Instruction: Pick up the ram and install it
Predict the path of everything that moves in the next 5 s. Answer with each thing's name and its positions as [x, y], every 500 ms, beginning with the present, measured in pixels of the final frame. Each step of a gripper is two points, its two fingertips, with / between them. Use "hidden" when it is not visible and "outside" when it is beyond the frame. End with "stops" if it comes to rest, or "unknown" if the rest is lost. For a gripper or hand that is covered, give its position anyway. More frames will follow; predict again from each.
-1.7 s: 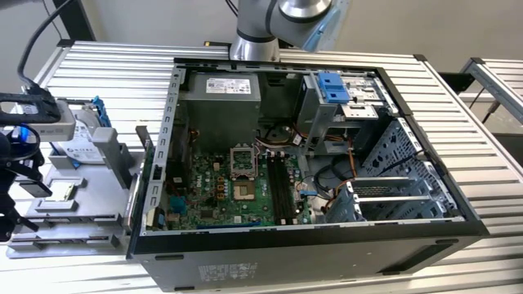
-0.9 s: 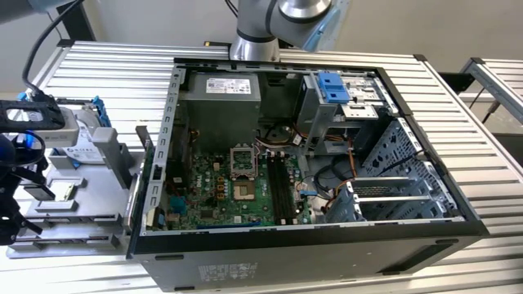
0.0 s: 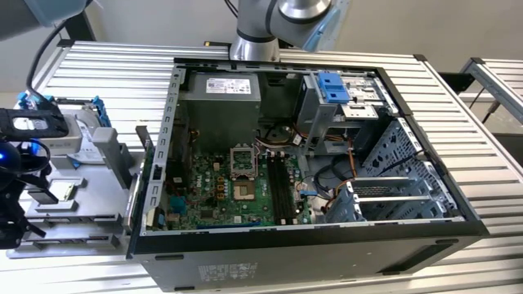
black robot gripper: [57, 202]/[44, 236] [59, 208]/[46, 242] [60, 212]/[47, 246] [60, 215]/[47, 249] [62, 218]/[49, 251] [64, 219]/[52, 252] [66, 221]/[54, 253] [66, 224]/[57, 252] [67, 227]/[59, 250] [68, 230]/[61, 249] [68, 233]/[63, 247]

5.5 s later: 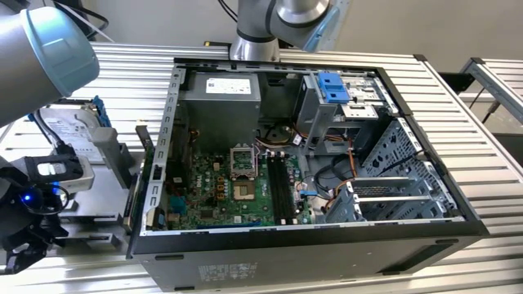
RAM stick: [63, 241] [63, 241] [62, 240] [59, 237] [57, 234] [54, 231] [49, 226] [43, 219] [37, 212] [30, 205] [24, 197]
black robot gripper: [68, 234]/[64, 245] [67, 236]/[64, 243] [66, 237]/[63, 241] [63, 234]/[61, 238] [60, 231]/[58, 236] [57, 229]/[55, 234] [51, 224]/[49, 229] [43, 217]/[40, 221] [34, 210]/[32, 214] [26, 202]/[23, 207] [19, 197]/[16, 202]

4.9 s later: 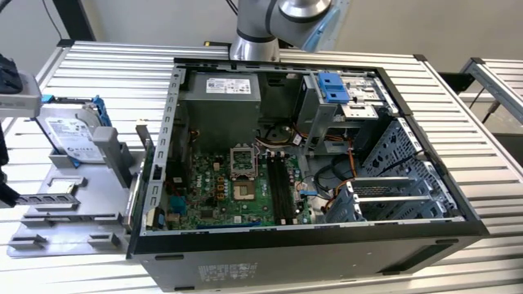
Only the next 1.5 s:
RAM stick: [25, 199] [17, 188] [8, 176] [1, 167]

